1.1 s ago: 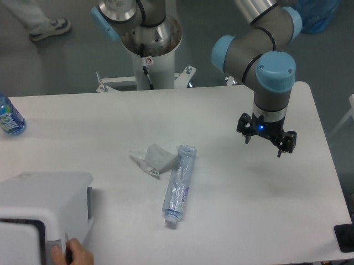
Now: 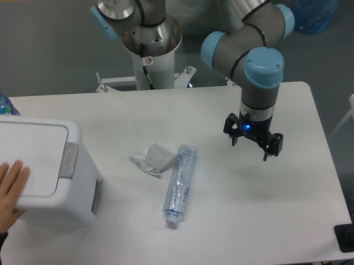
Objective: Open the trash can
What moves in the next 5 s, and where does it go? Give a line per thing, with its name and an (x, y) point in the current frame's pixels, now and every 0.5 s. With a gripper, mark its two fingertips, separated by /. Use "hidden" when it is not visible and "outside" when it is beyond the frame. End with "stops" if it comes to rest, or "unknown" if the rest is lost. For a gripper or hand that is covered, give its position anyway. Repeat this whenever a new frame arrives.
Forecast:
white trash can: (45, 171) (44, 167) (42, 162) (41, 158) stops
gripper: (264, 157)/(235, 144) (256, 160)/(226, 148) (243, 164)/(209, 159) (219, 162)/(182, 156) (175, 153)/(134, 145) (156, 141)/(113, 133) (123, 150)/(81, 142) (115, 151)/(73, 143) (113, 153)/(72, 145) (112, 153)/(70, 145) (129, 152)/(86, 145)

